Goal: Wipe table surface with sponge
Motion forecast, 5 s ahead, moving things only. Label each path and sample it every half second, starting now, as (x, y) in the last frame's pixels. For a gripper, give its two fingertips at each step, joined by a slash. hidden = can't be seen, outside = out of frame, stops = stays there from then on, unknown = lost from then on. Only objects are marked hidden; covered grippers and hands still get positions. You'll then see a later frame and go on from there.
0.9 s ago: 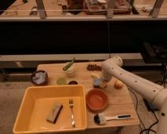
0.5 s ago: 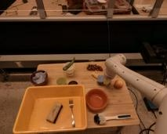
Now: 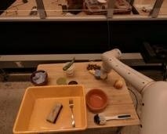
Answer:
blue sponge: (98, 75) (88, 77) (90, 83) (97, 83) (101, 79) (100, 77) (97, 80) (94, 82) (104, 83) (104, 77) (93, 76)
yellow banana: (96, 74) (87, 72) (88, 77) (91, 79) (92, 80) (91, 81) (89, 83) (88, 86) stops
robot's right gripper: (103, 75)/(103, 76) (93, 77)/(93, 78) (94, 83)/(94, 84) (102, 84)/(102, 85) (107, 79)/(107, 80) (103, 75)/(103, 76) (97, 77)/(97, 78) (99, 82)/(99, 83) (109, 84)/(109, 84) (109, 78)/(108, 79) (98, 76)/(98, 77)

